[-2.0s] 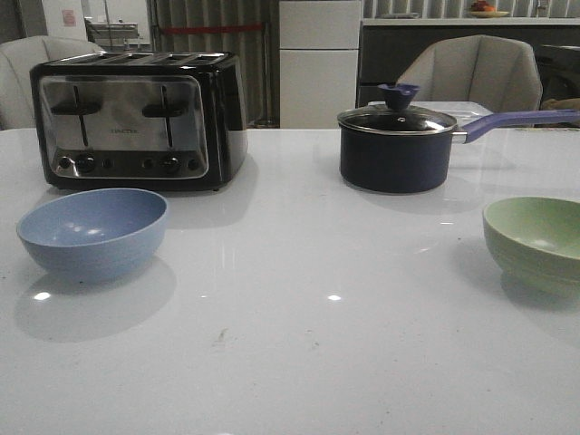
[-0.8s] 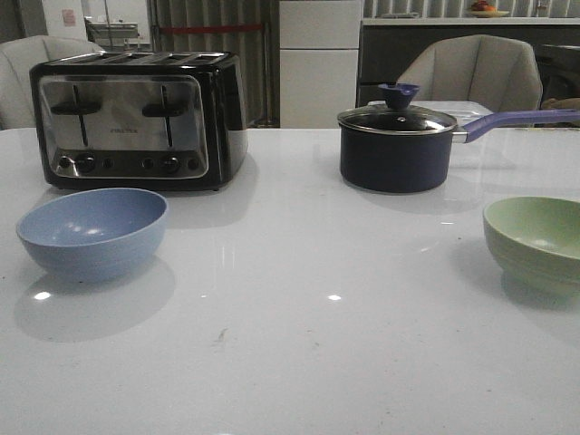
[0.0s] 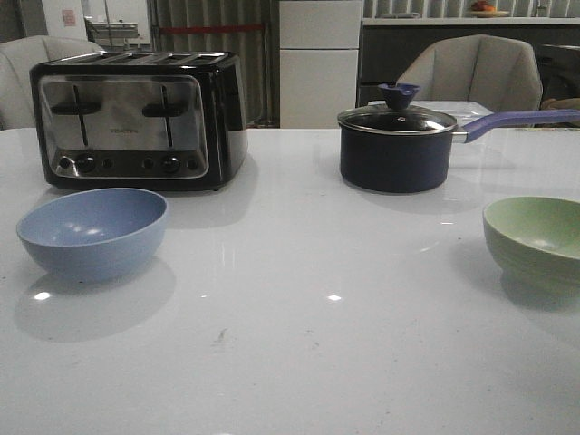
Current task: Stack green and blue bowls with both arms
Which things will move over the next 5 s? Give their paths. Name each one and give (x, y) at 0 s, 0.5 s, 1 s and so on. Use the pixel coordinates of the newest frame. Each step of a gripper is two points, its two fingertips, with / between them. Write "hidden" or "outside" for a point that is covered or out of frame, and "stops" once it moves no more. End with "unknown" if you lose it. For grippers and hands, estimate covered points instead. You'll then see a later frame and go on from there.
green bowl: (555, 245) (555, 245) (555, 245) (555, 245) (555, 245) (555, 245) (552, 242) (498, 199) (388, 205) (321, 290) (317, 298)
robot's right gripper: outside outside outside outside outside outside outside outside (417, 186)/(436, 185) (370, 276)/(387, 273) (353, 257)/(388, 251)

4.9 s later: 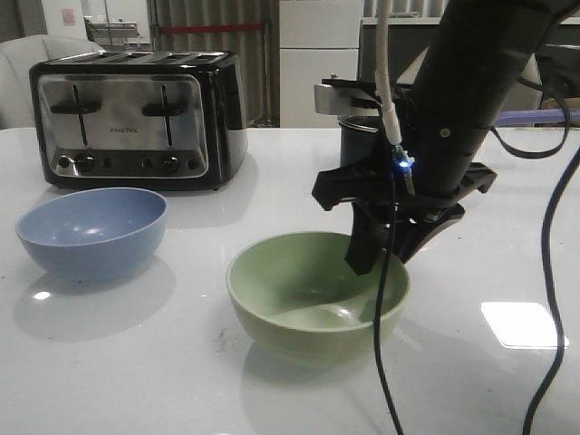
blue bowl: (92, 234) (92, 234) (92, 234) (92, 234) (92, 234) (92, 234) (94, 234) (87, 168) (167, 132) (262, 182) (316, 238)
robot's left gripper: outside outside outside outside outside/(18, 193) (25, 236)/(72, 242) (42, 240)/(61, 243) (33, 172)/(45, 173) (108, 125)/(119, 125) (250, 140)/(261, 142) (269, 217)/(279, 221)
robot's right gripper: (357, 273)/(387, 267) (370, 141)/(409, 135) outside outside outside outside outside outside stops

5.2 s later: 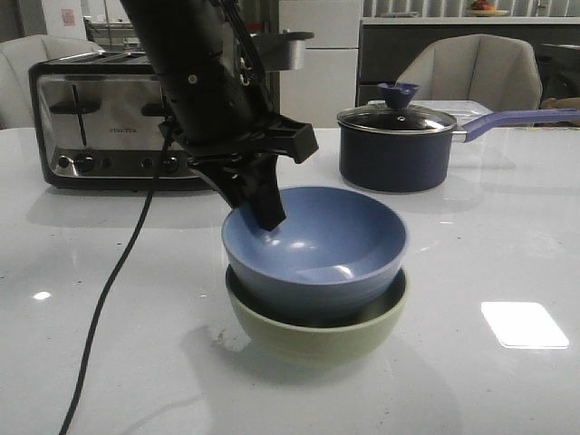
blue bowl: (314, 254) (314, 267) stops
robot's left gripper: (265, 231)/(275, 234) (255, 230)/(293, 241) (243, 145)/(289, 151) outside/(59, 1) outside outside outside outside outside outside outside

